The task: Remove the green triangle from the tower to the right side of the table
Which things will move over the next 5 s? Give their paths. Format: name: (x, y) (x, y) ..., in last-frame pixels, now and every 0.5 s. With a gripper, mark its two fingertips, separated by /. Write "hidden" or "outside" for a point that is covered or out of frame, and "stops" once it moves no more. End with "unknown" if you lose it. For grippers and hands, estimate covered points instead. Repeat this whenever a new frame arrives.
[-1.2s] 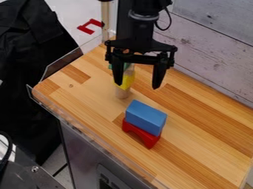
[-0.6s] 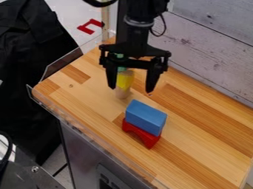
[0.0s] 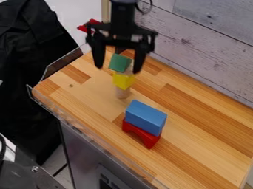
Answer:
green triangular block: (120, 63) (120, 63) (120, 63) (120, 63) (120, 63) (120, 63) (117, 61) (120, 52) (148, 72) (183, 99) (198, 122)
black robot gripper: (99, 69)/(135, 73) (90, 44)/(125, 48) (97, 48)/(129, 53) (99, 54)/(129, 60) (100, 59)/(127, 65) (101, 64)/(126, 69) (104, 66)/(122, 70) (107, 58)/(126, 62) (136, 76)/(155, 82) (170, 102)/(189, 111) (185, 124)/(205, 134)

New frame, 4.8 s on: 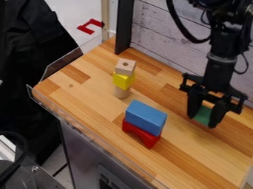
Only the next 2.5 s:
green triangular block: (203, 116) (189, 130) (183, 133) stops
black robot gripper: (191, 118)/(210, 128) (177, 133)/(196, 143) (166, 132)/(189, 146) (179, 108)/(210, 123) (173, 76)/(205, 89) (137, 61)/(169, 71)

